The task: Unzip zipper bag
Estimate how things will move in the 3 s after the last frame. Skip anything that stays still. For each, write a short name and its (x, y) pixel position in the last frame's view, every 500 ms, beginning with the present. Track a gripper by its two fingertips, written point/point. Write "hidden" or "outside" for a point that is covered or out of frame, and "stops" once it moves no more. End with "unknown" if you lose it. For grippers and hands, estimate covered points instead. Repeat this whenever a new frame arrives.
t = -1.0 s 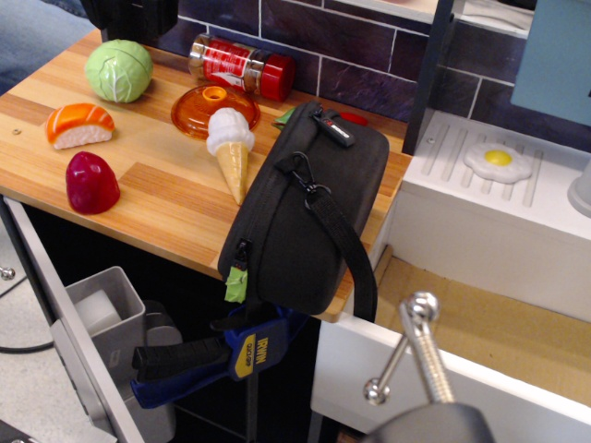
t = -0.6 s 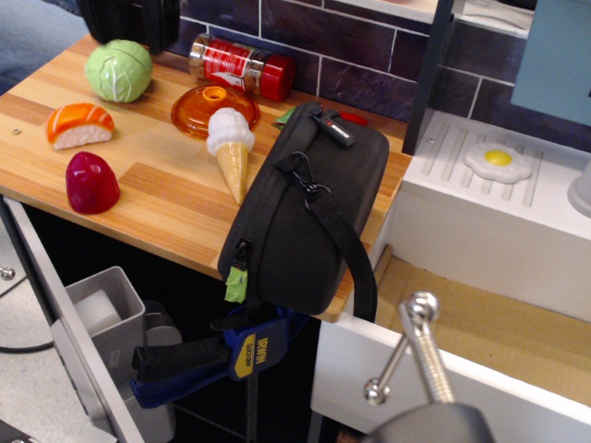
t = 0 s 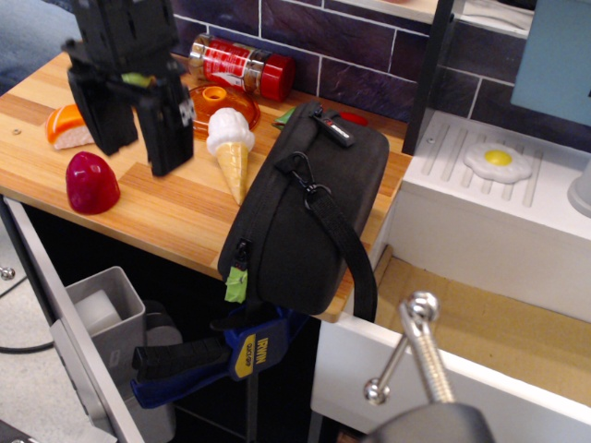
black robot gripper: (116, 150)/(164, 172) (147, 235)/(193, 269) (172, 255)/(209, 280) (198, 275)/(225, 290) (224, 294)/(241, 301) (253, 234)/(269, 240) (282, 173)/(297, 179)

